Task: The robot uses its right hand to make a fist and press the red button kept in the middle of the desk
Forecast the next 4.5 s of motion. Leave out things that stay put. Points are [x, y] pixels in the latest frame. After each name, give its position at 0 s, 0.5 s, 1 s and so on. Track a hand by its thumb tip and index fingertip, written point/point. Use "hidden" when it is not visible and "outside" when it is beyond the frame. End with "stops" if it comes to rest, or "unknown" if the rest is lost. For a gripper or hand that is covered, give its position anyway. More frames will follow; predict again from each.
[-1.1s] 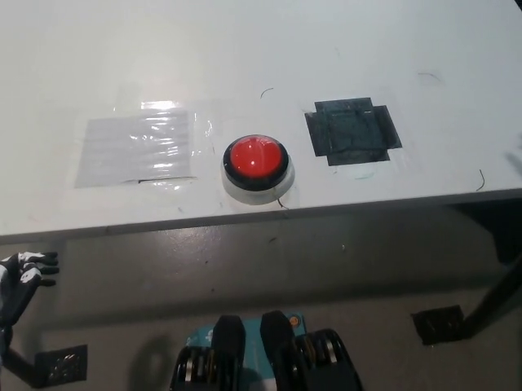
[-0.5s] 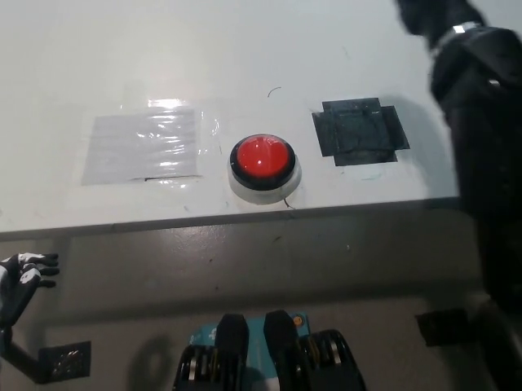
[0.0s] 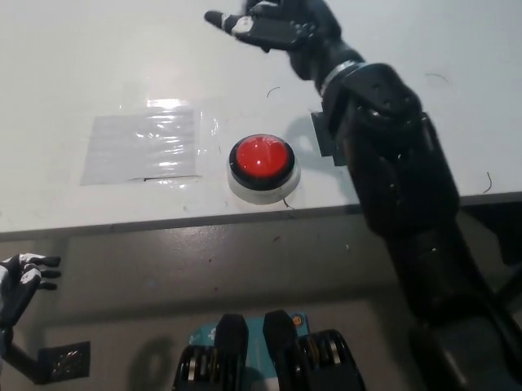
left hand: [40, 271]/[60, 260] [43, 262]/[62, 250] [45, 250]/[65, 238] [47, 240]/[68, 232] [46, 235]/[68, 225] [45, 239]/[67, 229] [43, 247]/[65, 238] [41, 251]/[63, 241] stops
right hand: [206, 15]/[234, 0] [194, 78]/[223, 62] [198, 135]/[224, 122] [209, 140]/[234, 127] [212, 140]/[229, 120] [215, 112]/[235, 95] [245, 19]/[268, 1] [364, 4]/[386, 2] [452, 18]/[467, 7] outside

